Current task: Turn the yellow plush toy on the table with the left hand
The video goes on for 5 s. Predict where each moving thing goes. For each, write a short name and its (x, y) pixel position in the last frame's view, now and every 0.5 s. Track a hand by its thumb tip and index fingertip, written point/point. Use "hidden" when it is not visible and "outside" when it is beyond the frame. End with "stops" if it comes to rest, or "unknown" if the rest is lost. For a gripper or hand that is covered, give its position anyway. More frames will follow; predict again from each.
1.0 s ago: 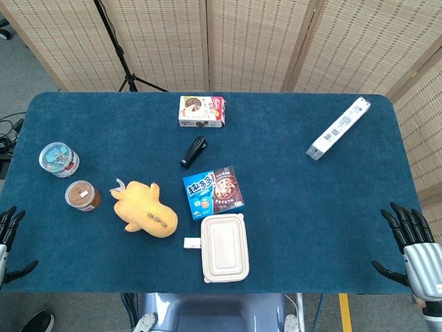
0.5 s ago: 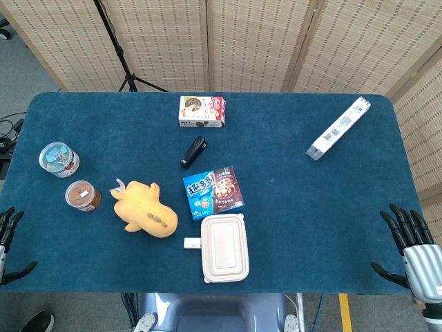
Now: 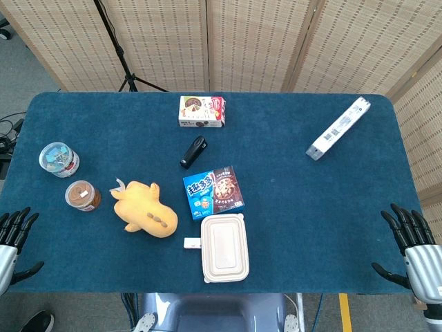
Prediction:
yellow plush toy: (144, 209) (144, 209) (144, 209) (144, 208) (142, 204) (136, 201) (141, 206) (144, 207) (144, 206) (138, 202) (135, 202)
left hand: (43, 261)/(39, 213) (86, 258)/(81, 204) (156, 254)/(156, 204) (181, 243)/(181, 196) (173, 225)/(172, 183) (158, 211)/(155, 171) (155, 223)/(156, 177) (178, 243)/(179, 194) (182, 231)/(183, 187) (163, 210)/(161, 170) (154, 208)/(154, 166)
right hand: (372, 264)/(381, 211) (376, 261)/(389, 209) (379, 259)/(393, 206) (381, 257)/(395, 204) (378, 257)/(390, 204) (375, 257)/(386, 205) (376, 257)/(386, 205) (377, 257)/(388, 204) (377, 256)/(388, 203) (374, 258)/(384, 205) (373, 258)/(384, 205)

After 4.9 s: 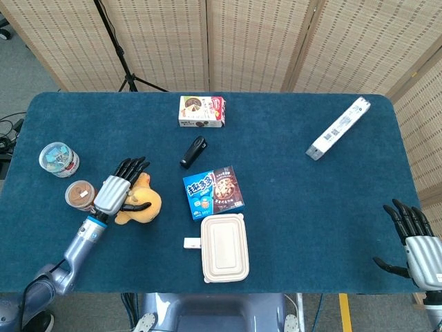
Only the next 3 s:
yellow plush toy: (133, 201) (141, 205) (145, 206) (142, 203) (137, 201) (135, 200) (143, 205)
left hand: (151, 203)/(150, 163) (165, 228)/(170, 179) (192, 232)/(195, 189) (178, 213)/(175, 174) (162, 202)/(157, 164) (151, 200)/(147, 159) (142, 210)/(143, 163)

